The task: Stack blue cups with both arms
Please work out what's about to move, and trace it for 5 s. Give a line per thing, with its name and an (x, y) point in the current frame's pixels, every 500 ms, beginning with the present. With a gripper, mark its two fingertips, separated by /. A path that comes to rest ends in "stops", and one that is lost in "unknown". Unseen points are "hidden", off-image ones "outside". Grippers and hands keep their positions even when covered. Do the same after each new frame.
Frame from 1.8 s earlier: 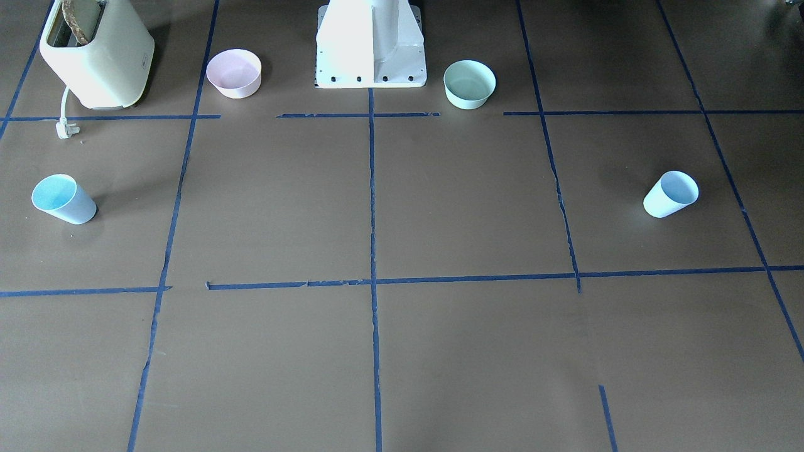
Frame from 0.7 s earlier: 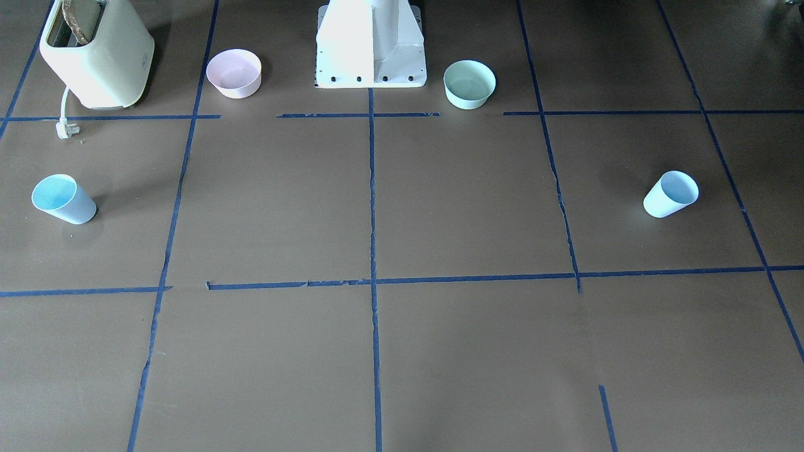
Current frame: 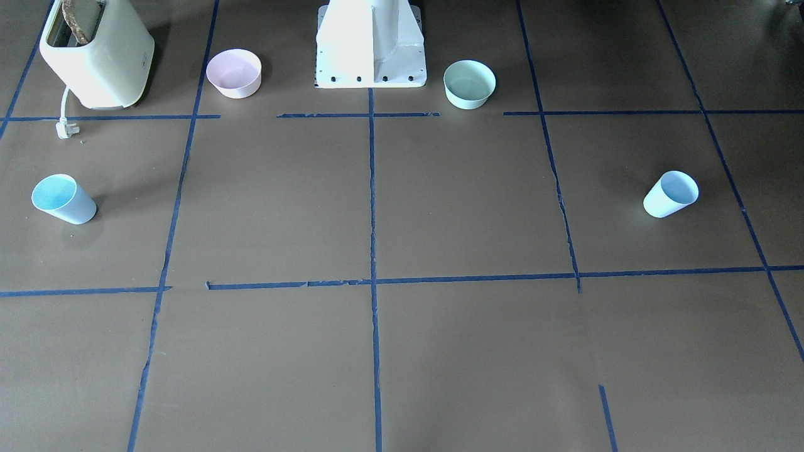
pale blue cup: (671, 193) (671, 193) (671, 193) (671, 193) (671, 193) (668, 191) (658, 184) (635, 178) (523, 182) (412, 186) (368, 191)
robot's left gripper: outside outside outside/(794, 154) (758, 176)/(719, 172) (726, 186)/(688, 184) (708, 192)/(670, 190) (687, 193)/(670, 192) (650, 177)/(648, 177) (516, 173)/(515, 173) (411, 178)/(410, 178) (383, 190)/(382, 190)

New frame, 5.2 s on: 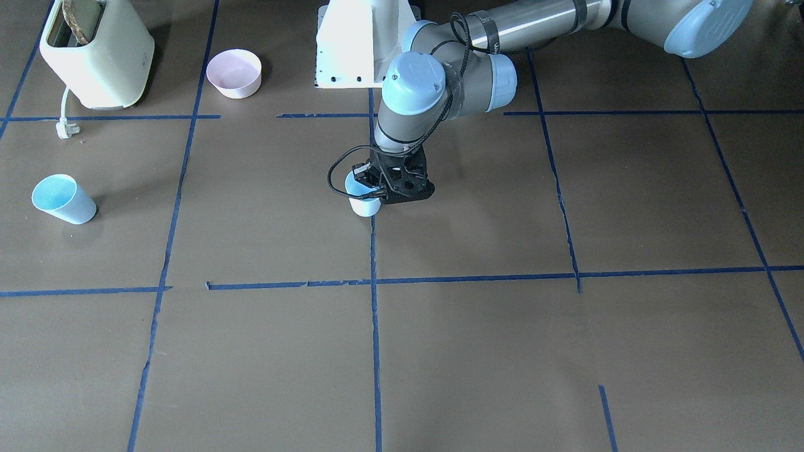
blue cup: (64, 200) (64, 200) (64, 200) (64, 200) (64, 200) (64, 200) (65, 198) (67, 196) (131, 189) (239, 178) (318, 170)
robot's left gripper: (384, 191)/(383, 191) (393, 191)/(386, 192) (417, 165)/(376, 168) (477, 124)/(430, 126) (561, 88)/(510, 88) (599, 71)/(546, 70) (601, 69)/(549, 68) (605, 69)/(552, 69) (647, 71)/(593, 69) (730, 81)/(671, 75) (770, 95)/(709, 89)
robot's right gripper: outside outside outside outside (24, 194)/outside (59, 199)/(16, 205) (72, 200)/(36, 205) (61, 203)/(57, 203) (76, 203)/(75, 204) (197, 190)/(195, 190) (324, 168)/(322, 168)

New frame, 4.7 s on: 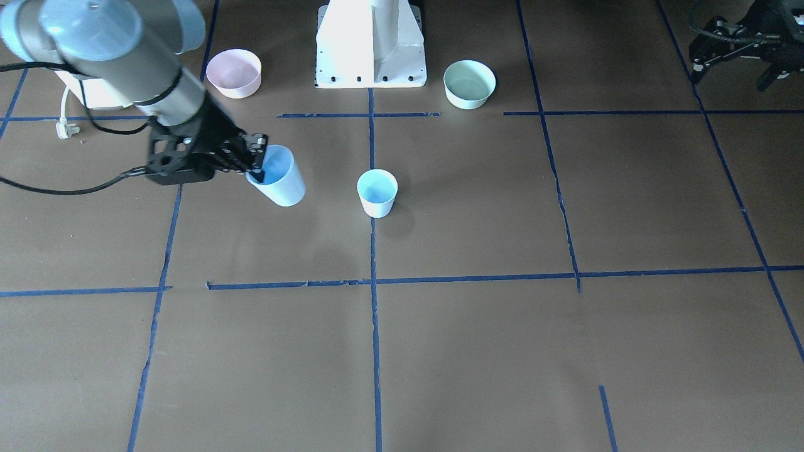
blue cup: (276, 175) (340, 167) (369, 169) (376, 175) (378, 182) (377, 188) stops
robot's left gripper: (753, 87)/(693, 81) (771, 97)/(711, 90) (772, 97)/(712, 90) (771, 97)/(711, 90) (769, 96)/(710, 90) (770, 96)/(711, 89) (781, 95)/(721, 89) outside outside outside outside
robot's right gripper: (258, 181)/(256, 182) (337, 165)/(335, 165) (362, 174)/(360, 174) (367, 175)/(357, 175) (380, 169)/(341, 172) (320, 169)/(271, 173) (175, 192)/(121, 200) outside outside outside outside

